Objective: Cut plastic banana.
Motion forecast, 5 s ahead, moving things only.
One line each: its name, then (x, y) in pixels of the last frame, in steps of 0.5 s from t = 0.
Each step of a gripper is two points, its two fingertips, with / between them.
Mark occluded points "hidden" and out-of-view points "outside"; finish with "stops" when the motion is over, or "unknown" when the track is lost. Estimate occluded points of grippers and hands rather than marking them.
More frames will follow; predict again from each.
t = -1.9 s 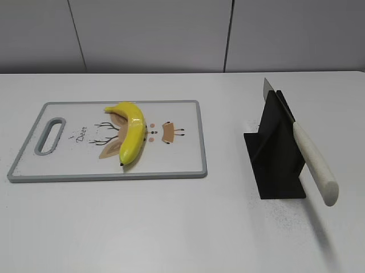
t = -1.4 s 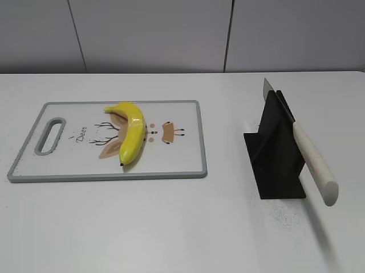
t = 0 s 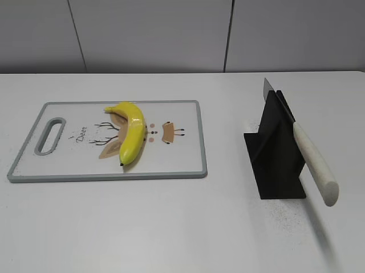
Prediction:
white-handled kitchen knife: (301, 142) (301, 142) (301, 142) (301, 142) (301, 142) (303, 142) (295, 121) (277, 87) (258, 52) (216, 39) (167, 61)
robot's left gripper: outside outside outside outside outside outside outside outside outside outside outside/(8, 61)
robot's right gripper: outside outside (344, 145)/outside (304, 169)/(340, 166) (299, 184)/(325, 182) (303, 185)/(315, 185) (309, 163)/(322, 163) (312, 93)/(326, 94) (306, 63)/(315, 58) (262, 56)/(266, 49) (221, 67)/(221, 60)

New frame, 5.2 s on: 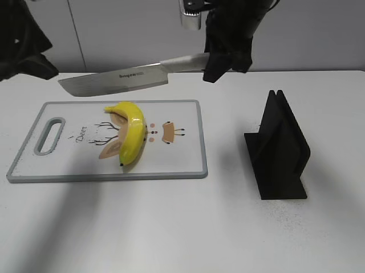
white-handled kitchen knife: (146, 75) (143, 81) (143, 96) (144, 111) (144, 110) (144, 94) (151, 71) (167, 38) (183, 5) (228, 22) (273, 52)
robot's left gripper: (42, 40)/(45, 75) (74, 78)/(73, 104) (83, 90)/(83, 91) (100, 121)/(100, 122) (103, 124)/(103, 125) (94, 99)/(94, 100) (93, 67)/(97, 95) (58, 11)/(83, 40) outside/(4, 12) outside outside
robot's right gripper: (210, 77)/(208, 71) (199, 86)/(198, 79) (198, 83)/(197, 77) (200, 113)/(199, 107) (202, 124)/(201, 119) (202, 97)/(201, 91) (202, 93)/(201, 87) (205, 77)/(206, 71) (219, 24)/(225, 20) (248, 30)/(257, 28) (290, 81)/(301, 80)

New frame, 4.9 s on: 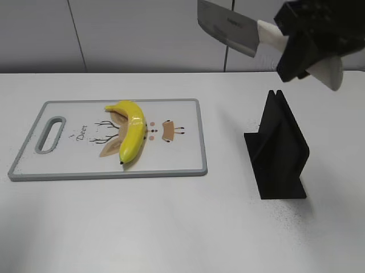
white-handled kitchen knife: (266, 42) (291, 75) (308, 94) (326, 96) (321, 100) (316, 111) (310, 117) (303, 129) (298, 135) stops
robot's right gripper: (282, 68)/(293, 67) (311, 119)/(323, 117) (335, 142)/(347, 141) (350, 147)/(363, 147) (336, 136)/(349, 137) (321, 147)/(333, 147) (313, 150)/(325, 150) (306, 161)/(318, 161) (294, 158)/(327, 159) (299, 59)/(347, 56) outside

